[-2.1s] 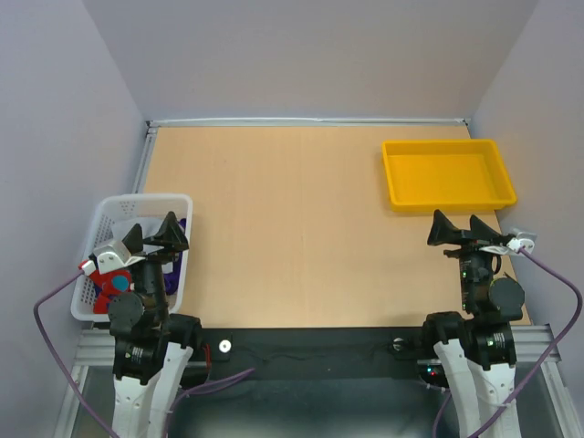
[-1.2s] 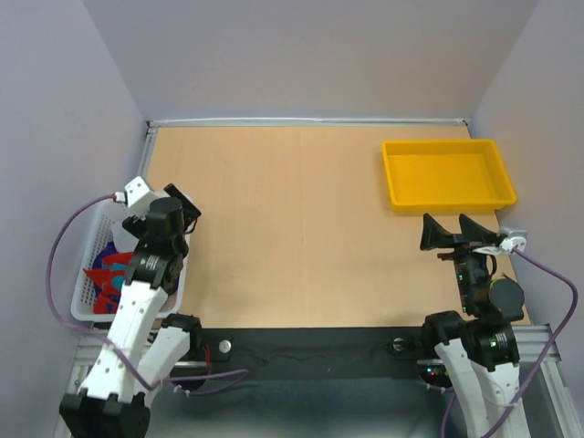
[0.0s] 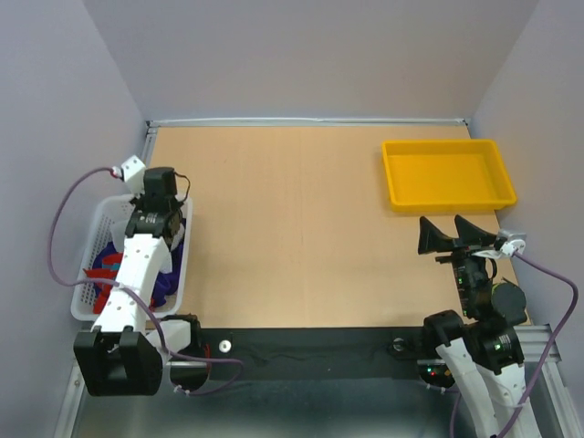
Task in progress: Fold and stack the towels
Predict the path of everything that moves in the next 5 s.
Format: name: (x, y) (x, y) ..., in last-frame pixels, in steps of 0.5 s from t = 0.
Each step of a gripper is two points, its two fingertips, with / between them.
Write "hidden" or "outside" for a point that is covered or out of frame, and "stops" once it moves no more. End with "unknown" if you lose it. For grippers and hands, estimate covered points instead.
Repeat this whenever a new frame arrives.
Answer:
grey panda towel: (146, 240) (185, 158) (277, 150) (292, 216) (291, 217) (289, 218) (287, 224) stops
robot's left gripper: (159, 203)/(160, 203) (146, 33)/(147, 33) (271, 68)/(272, 68) (282, 225)/(282, 225) (263, 216)/(264, 216) (250, 220)/(251, 220) (213, 241)/(232, 228) (236, 239)/(257, 232) (255, 261)/(275, 257) (261, 269)/(281, 263) (255, 274)/(272, 267)
robot's right gripper: (422, 214)/(454, 213) (421, 212)/(453, 212) (412, 213)/(444, 212) (373, 206)/(400, 201) (310, 256)/(329, 244) (285, 278)/(301, 262) (295, 251)/(308, 243) (307, 236)/(318, 232) (329, 211)/(339, 210) (326, 211)/(345, 210) (318, 241)/(335, 239)

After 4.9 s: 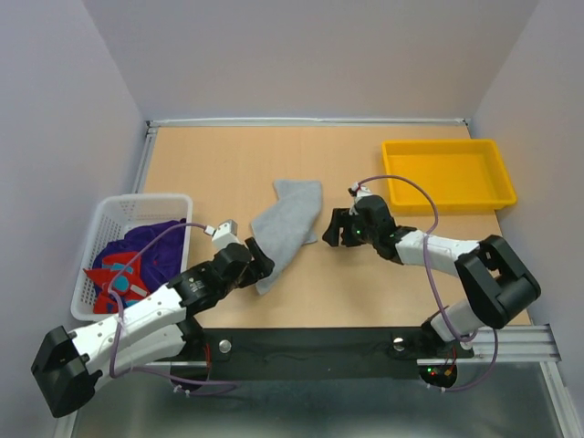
grey panda towel: (286, 226) (286, 225) (289, 217) (296, 210) (310, 204) (311, 222) (309, 226) (308, 227) (308, 227) (307, 220) (292, 160)
robot's left gripper: (252, 270)/(272, 262) (264, 273)/(264, 273) (274, 206)/(274, 206) (285, 201)/(285, 201) (325, 180)/(325, 180) (279, 253)/(279, 253) (279, 259)/(279, 259) (280, 258)/(280, 258) (279, 260)/(279, 260) (281, 237)/(281, 237) (264, 119)/(264, 119)
robot's right gripper: (321, 236)/(338, 235) (312, 240)/(327, 239) (308, 233)/(317, 232) (313, 237)/(326, 236) (339, 221)/(360, 220) (341, 240)/(360, 239) (343, 238)/(358, 238) (338, 239)/(351, 238) (345, 241)/(346, 241) (344, 228)/(344, 228) (350, 123)/(350, 123)

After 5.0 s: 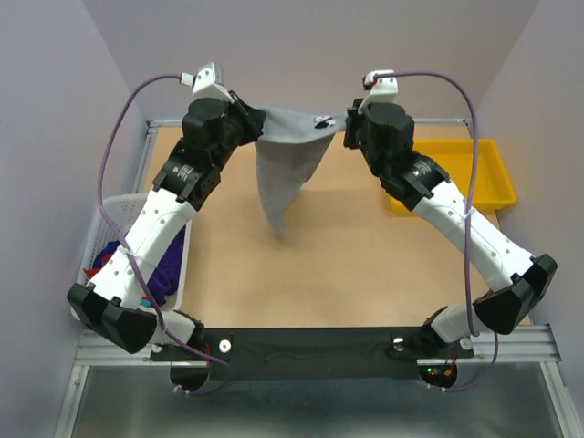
grey panda towel: (291, 156) (307, 180) (323, 205) (325, 225) (317, 220) (317, 220) (317, 229) (317, 236) (320, 235) (322, 229) (323, 230)
robot's left gripper: (263, 113)/(263, 113) (265, 101)/(265, 101) (264, 152)/(264, 152) (280, 185)/(280, 185) (278, 145)/(278, 145) (279, 193)/(279, 193) (285, 237)/(285, 237) (284, 253)/(284, 253) (287, 256)/(287, 256) (293, 233)/(293, 233) (288, 245)/(288, 245)
robot's right gripper: (351, 117)/(351, 117) (368, 84)/(368, 84) (395, 102)/(395, 102) (348, 150)/(348, 150) (351, 138)/(351, 138) (353, 167)/(353, 167) (361, 213)/(361, 213) (365, 246)/(365, 246) (366, 250)/(366, 250) (365, 232)/(365, 232) (369, 237)/(369, 237)

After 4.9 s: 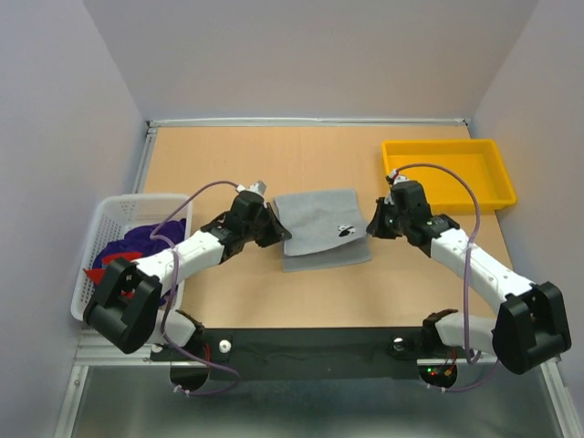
robot's left gripper: (289, 236)/(289, 236) (291, 260)/(291, 260) (273, 257)/(290, 250) (270, 247)/(285, 242) (270, 203)/(283, 198) (275, 205)/(286, 202) (277, 209)/(287, 206) (276, 208)/(287, 205) (280, 208)/(284, 207) (278, 200)/(278, 200) (274, 195)/(275, 194)
robot's right gripper: (368, 228)/(368, 228) (373, 260)/(373, 260) (364, 248)/(380, 250) (356, 234)/(370, 235) (354, 204)/(367, 204) (354, 201)/(364, 202) (352, 202)/(361, 202) (352, 202)/(360, 202) (354, 202)/(357, 202) (355, 197)/(355, 197) (354, 190)/(354, 190)

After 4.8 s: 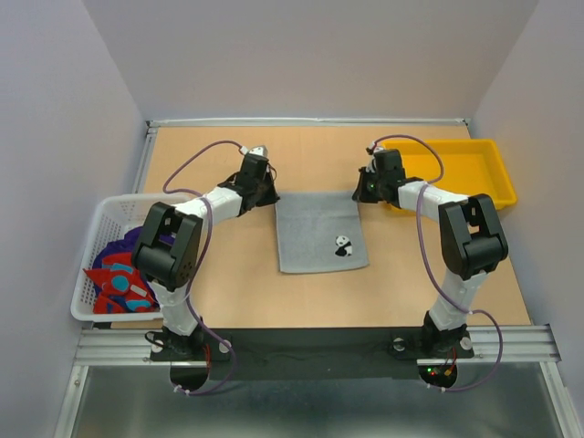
grey panda towel: (320, 232) (320, 231) (319, 230) (318, 229) (316, 228) (315, 228) (309, 234) (301, 245) (295, 255) stops
robot's left gripper: (275, 197)/(275, 197) (268, 199)/(274, 197) (264, 173)/(281, 167) (285, 200)/(295, 195) (274, 197)/(289, 189) (237, 175)/(263, 166) (197, 204)/(228, 195) (192, 204)/(224, 195) (204, 204)/(236, 200) (216, 199)/(247, 202) (218, 203)/(248, 207)
robot's right gripper: (355, 195)/(355, 195) (350, 192)/(355, 193) (336, 161)/(353, 166) (326, 182)/(340, 188) (334, 182)/(351, 186) (310, 215)/(326, 209) (285, 258)/(294, 252) (271, 274)/(278, 268) (269, 267)/(284, 252) (316, 209)/(335, 191) (320, 216)/(328, 205)

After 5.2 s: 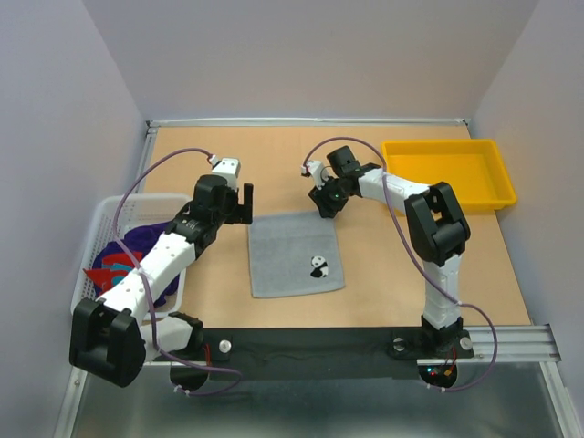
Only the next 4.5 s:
grey panda towel: (295, 255) (297, 253) (297, 253) (297, 253) (295, 252) (295, 250) (294, 232) (297, 227) (298, 234) (299, 242)
robot's left gripper: (219, 204)/(250, 208) (233, 198)/(257, 204) (246, 206)/(259, 215) (249, 211)/(259, 218) (249, 212)/(256, 217) (254, 214)/(254, 214) (257, 190)/(257, 190) (256, 195)/(256, 195) (259, 204)/(259, 204) (261, 221)/(261, 221)
robot's right gripper: (321, 215)/(327, 206) (324, 212)/(324, 211) (323, 213)/(324, 212) (323, 213)/(323, 212) (325, 212)/(325, 212) (326, 211)/(326, 210) (331, 195)/(332, 194) (335, 186)/(335, 186) (340, 207)/(341, 206) (336, 229)/(336, 229)

